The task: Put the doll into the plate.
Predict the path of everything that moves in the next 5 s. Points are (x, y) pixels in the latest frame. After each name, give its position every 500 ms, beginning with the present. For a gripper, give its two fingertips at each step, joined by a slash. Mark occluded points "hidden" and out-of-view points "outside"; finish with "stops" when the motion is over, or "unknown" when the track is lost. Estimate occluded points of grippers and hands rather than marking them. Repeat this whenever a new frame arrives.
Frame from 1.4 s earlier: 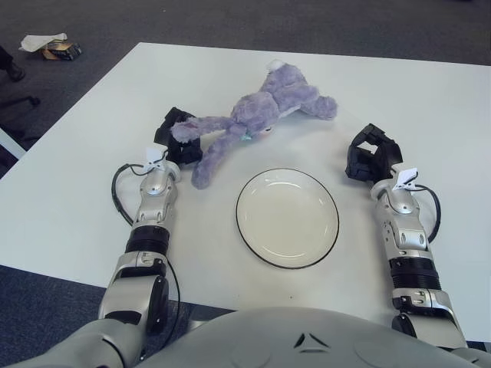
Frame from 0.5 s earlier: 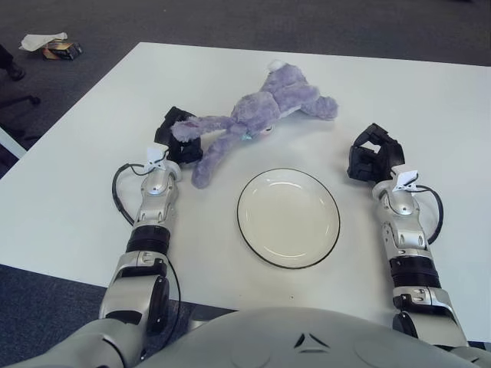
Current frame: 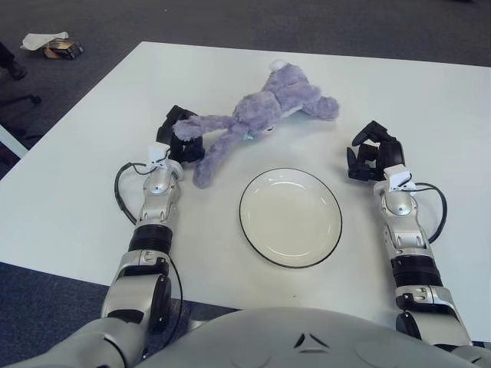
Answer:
purple plush rabbit doll: (260, 112) (256, 113) (251, 115) (246, 116) (238, 118) (230, 121) (234, 117) (241, 115) (238, 117) (241, 119) (242, 124)
left gripper: (199, 136)/(196, 117) (190, 141)/(187, 122) (181, 147)/(177, 127) (170, 151)/(167, 131) (156, 149)/(153, 128) (142, 147)/(139, 126) (157, 136)/(146, 114) (168, 136)/(163, 113) (165, 140)/(170, 116) (167, 147)/(174, 111) (161, 159)/(180, 104)
right gripper: (349, 148)/(353, 144) (348, 143)/(353, 138) (347, 138)/(354, 133) (346, 134)/(354, 128) (345, 134)/(353, 127) (343, 133)/(351, 127) (341, 132)/(350, 124) (339, 132)/(347, 125) (337, 135)/(345, 127) (335, 138)/(343, 129) (334, 139)/(342, 131)

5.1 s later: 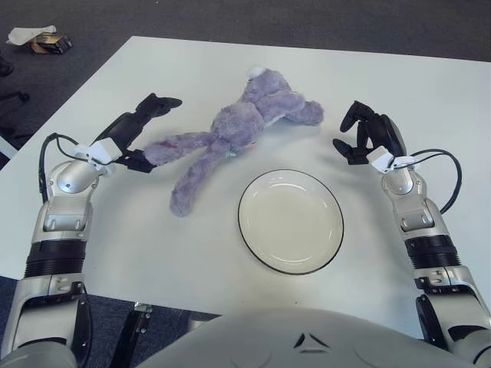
purple plush rabbit doll: (242, 125) (240, 122) (238, 119) (235, 117) (231, 119) (237, 122) (241, 124) (240, 117) (244, 119) (249, 115) (253, 104)
left gripper: (159, 162)/(182, 103) (154, 152)/(172, 95) (149, 143)/(162, 86) (144, 136)/(152, 84) (144, 144)/(148, 110) (163, 168)/(170, 138) (161, 164)/(169, 139) (161, 154)/(162, 133) (166, 153)/(174, 136) (164, 143)/(170, 130) (168, 130)/(159, 114)
right gripper: (334, 140)/(341, 131) (333, 142)/(341, 133) (332, 144)/(340, 135) (331, 147)/(338, 137) (329, 151)/(336, 141) (327, 153)/(334, 143) (327, 157)/(333, 146) (327, 159)/(333, 148) (327, 162)/(332, 151) stops

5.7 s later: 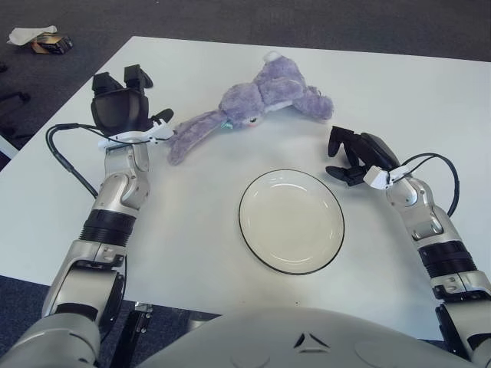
left gripper: (172, 111)/(151, 85) (161, 92)/(109, 40) (160, 80)/(90, 10) (194, 90)/(156, 37) (223, 96)/(207, 53) (235, 97)/(223, 56) (245, 100)/(236, 60) (252, 106)/(245, 64) (256, 114)/(249, 66) (256, 122)/(249, 69) (257, 120)/(248, 64)
right gripper: (326, 168)/(331, 156) (326, 169)/(331, 157) (327, 168)/(332, 155) (327, 145)/(335, 132) (327, 117)/(338, 103) (326, 106)/(338, 87) (320, 101)/(330, 73) (311, 107)/(314, 61) (309, 111)/(306, 53) (309, 111)/(304, 53) (310, 107)/(305, 49)

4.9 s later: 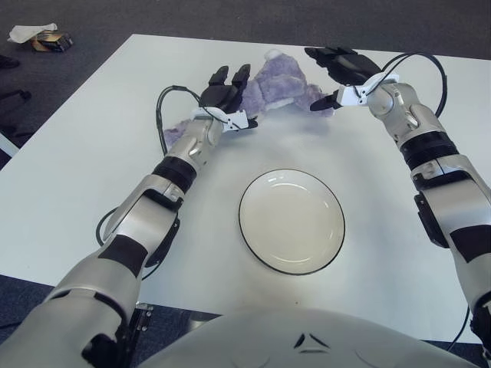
purple plush rabbit doll: (255, 102) (256, 101) (257, 101) (256, 103) (253, 106) (251, 106) (248, 101) (256, 96) (264, 90) (270, 86) (272, 84)
left gripper: (257, 120)/(248, 64) (258, 120)/(248, 64) (258, 120)/(249, 73) (258, 120)/(248, 79) (254, 122)/(246, 82) (252, 120)/(243, 84) (249, 115)/(236, 84) (252, 105)/(235, 88) (254, 95)/(234, 91) (256, 87)/(234, 94) (257, 85)/(238, 94)
right gripper: (310, 107)/(305, 49) (310, 106)/(308, 49) (308, 105)/(308, 48) (307, 104)/(308, 46) (307, 100)/(311, 42) (312, 96)/(319, 41) (327, 91)/(340, 41) (326, 95)/(338, 43) (325, 99)/(335, 46) (325, 104)/(332, 50) (326, 109)/(329, 57)

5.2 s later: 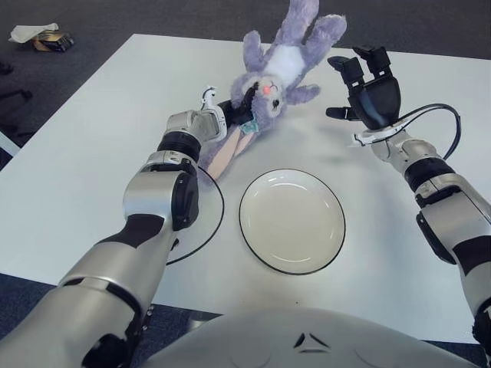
purple plush rabbit doll: (272, 84) (278, 74) (283, 73) (291, 74) (296, 78) (298, 82) (299, 85) (302, 87) (303, 93) (304, 94) (303, 98)
left gripper: (257, 84)/(239, 94) (262, 73)/(245, 85) (267, 71)/(249, 83) (275, 72)/(257, 84) (282, 76)/(263, 87) (284, 80)/(265, 90) (286, 83)/(267, 94) (290, 83)/(270, 94) (294, 85)/(273, 94) (297, 85)/(275, 94) (298, 88)/(277, 98)
right gripper: (326, 112)/(328, 60) (325, 111)/(323, 57) (322, 111)/(319, 52) (317, 109)/(315, 47) (312, 108)/(308, 44) (314, 109)/(304, 46) (319, 110)/(306, 50) (322, 113)/(308, 52) (324, 120)/(312, 57) stops

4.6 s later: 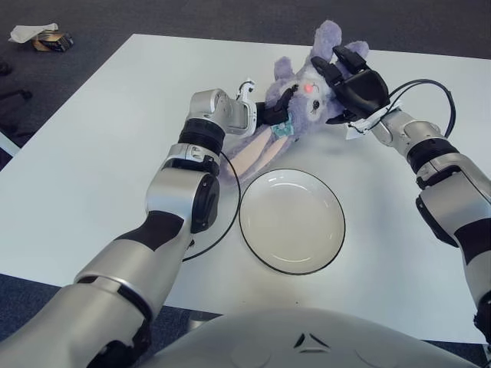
purple plush rabbit doll: (304, 94) (303, 99) (306, 100) (308, 102) (309, 103) (303, 104) (295, 106) (299, 104) (303, 102) stops
left gripper: (297, 86)/(275, 95) (298, 89)/(277, 98) (302, 90)/(280, 100) (305, 92)/(282, 102) (304, 94)/(282, 103) (290, 94)/(270, 98) (268, 99)/(257, 87) (264, 93)/(252, 62) (260, 87)/(247, 36) (255, 82)/(239, 21) (255, 87)/(239, 21)
right gripper: (325, 121)/(312, 58) (328, 120)/(311, 59) (333, 116)/(315, 62) (336, 115)/(321, 67) (338, 115)/(324, 71) (335, 115)/(322, 72) (333, 117)/(318, 74) (334, 115)/(326, 77) (335, 113)/(335, 79) (336, 112)/(339, 80) (338, 111)/(341, 80)

